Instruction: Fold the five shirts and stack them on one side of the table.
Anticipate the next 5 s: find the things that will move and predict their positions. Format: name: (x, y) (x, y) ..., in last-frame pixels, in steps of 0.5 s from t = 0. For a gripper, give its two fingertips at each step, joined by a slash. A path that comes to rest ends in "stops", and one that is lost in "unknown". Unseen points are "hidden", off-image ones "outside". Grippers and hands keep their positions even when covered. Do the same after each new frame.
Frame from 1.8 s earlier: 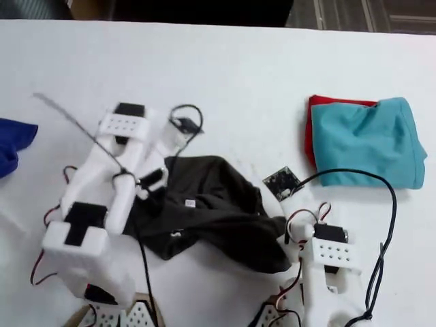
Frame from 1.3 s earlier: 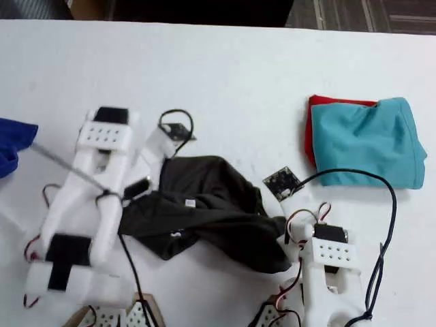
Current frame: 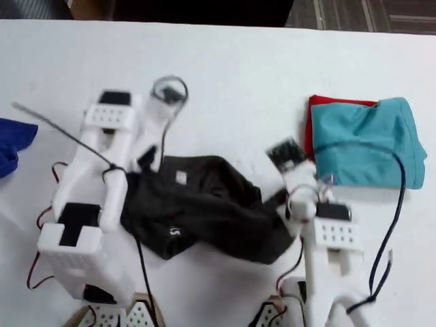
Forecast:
black printed T-shirt: (202, 206) (195, 185) (197, 207) (199, 211) (198, 210) (197, 209) (197, 201) (201, 181) (208, 168) (211, 163) (213, 161)
left gripper: (144, 174)/(137, 177) (127, 128)/(121, 131) (119, 203)/(111, 211) (126, 209)/(116, 215) (125, 206)/(114, 212) (123, 203)/(113, 210) (123, 201)/(112, 208) (126, 198)/(113, 207) (138, 177)/(118, 183) (155, 187)/(131, 195) (164, 201)/(138, 212)
right gripper: (276, 202)/(281, 197) (261, 129)/(266, 123) (264, 198)/(272, 191) (260, 217)/(293, 196) (245, 204)/(270, 187) (230, 190)/(246, 179) (225, 166)/(234, 159) (234, 130)/(241, 125) (244, 110)/(260, 99) (263, 127)/(279, 120) (286, 159)/(300, 152)

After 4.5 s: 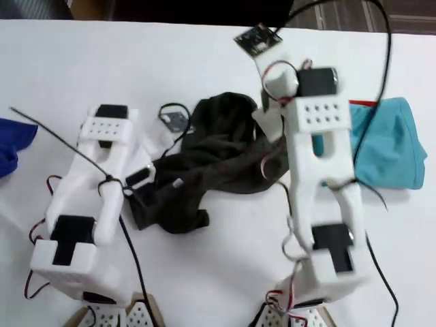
black printed T-shirt: (211, 163) (213, 161) (213, 161) (213, 161) (213, 161) (213, 161) (211, 163) (202, 167) (197, 168) (199, 170) (202, 176)
left gripper: (155, 187)/(131, 195) (164, 201)/(138, 212) (166, 205)/(142, 218) (167, 208)/(144, 222) (161, 210)/(145, 221) (154, 219)/(147, 225) (129, 213)/(123, 218) (105, 207)/(99, 211) (98, 199)/(92, 205) (108, 196)/(102, 201) (114, 196)/(108, 200)
right gripper: (263, 127)/(279, 120) (286, 159)/(300, 152) (287, 161)/(300, 154) (287, 163)/(300, 156) (287, 163)/(300, 156) (287, 163)/(300, 156) (296, 167)/(308, 160) (266, 153)/(281, 145) (248, 153)/(262, 147) (251, 169)/(260, 164) (255, 205)/(262, 201)

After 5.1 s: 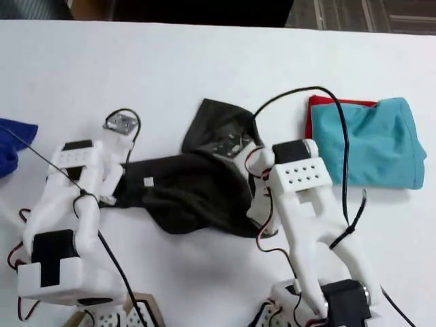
black printed T-shirt: (202, 178) (206, 181) (206, 181) (206, 169) (206, 157) (206, 147) stops
right gripper: (255, 215)/(263, 211) (253, 170)/(276, 161) (237, 142)/(253, 134) (240, 122)/(253, 115) (243, 103)/(254, 97) (247, 90)/(256, 84) (251, 105)/(267, 98) (254, 130)/(269, 124) (261, 144)/(276, 137) (267, 147)/(283, 140) (270, 151)/(283, 145)

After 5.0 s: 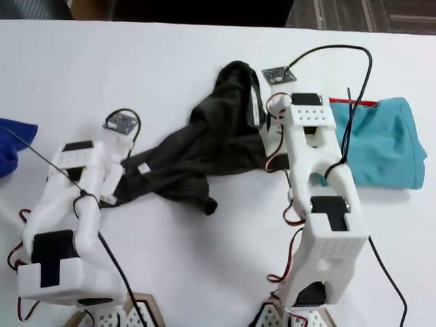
black printed T-shirt: (208, 146) (208, 146) (208, 155) (209, 155) (210, 155) stops
right gripper: (270, 151)/(283, 145) (271, 153)/(279, 148) (258, 185)/(266, 181) (263, 183)/(273, 177) (269, 180)/(280, 174) (271, 181)/(283, 174) (270, 183)/(280, 178) (275, 173)/(286, 167) (274, 183)/(288, 177) (273, 188)/(287, 182) (281, 186)/(292, 180)

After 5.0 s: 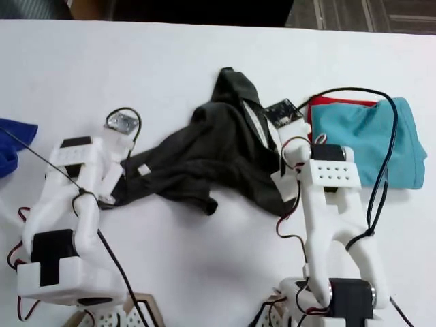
black printed T-shirt: (213, 155) (213, 155) (213, 155) (213, 156) (213, 156) (216, 153) (204, 142) (209, 143) (220, 148) (228, 163) (230, 219)
left gripper: (114, 196)/(108, 200) (114, 196)/(108, 200) (114, 196)/(108, 200) (114, 196)/(108, 200) (114, 196)/(108, 200) (115, 194)/(109, 199) (97, 149)/(90, 154) (73, 139)/(66, 142) (50, 141)/(42, 141) (29, 147)/(20, 145) (18, 172)/(10, 172)
right gripper: (281, 186)/(292, 180) (280, 192)/(292, 186) (280, 189)/(292, 183) (280, 196)/(290, 190) (281, 196)/(287, 191) (286, 162)/(293, 157) (297, 104)/(305, 99) (328, 72)/(338, 68) (363, 49)/(376, 45) (397, 52)/(411, 49) (430, 161)/(432, 160)

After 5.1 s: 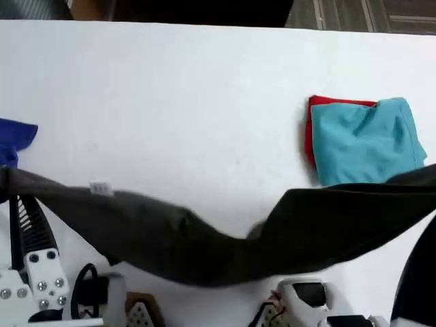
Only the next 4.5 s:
black printed T-shirt: (230, 230) (229, 208) (229, 224) (215, 181) (202, 146) (198, 155) (198, 174) (202, 181) (206, 190) (209, 193)
left gripper: (16, 177)/(8, 177) (16, 170)/(8, 170) (16, 169)/(8, 169) (45, 123)/(35, 121) (60, 80)/(51, 80) (95, 85)/(87, 89) (105, 122)/(98, 127) (111, 144)/(104, 149) (112, 191)/(105, 196) (115, 217)/(108, 222)
right gripper: (435, 183)/(435, 183) (435, 106)/(435, 107) (435, 176)/(435, 177) (362, 20)/(380, 18) (287, 3)/(297, 1) (273, 38)/(281, 34) (268, 88)/(275, 83) (274, 102)/(281, 97) (284, 150)/(291, 146) (287, 178)/(295, 173)

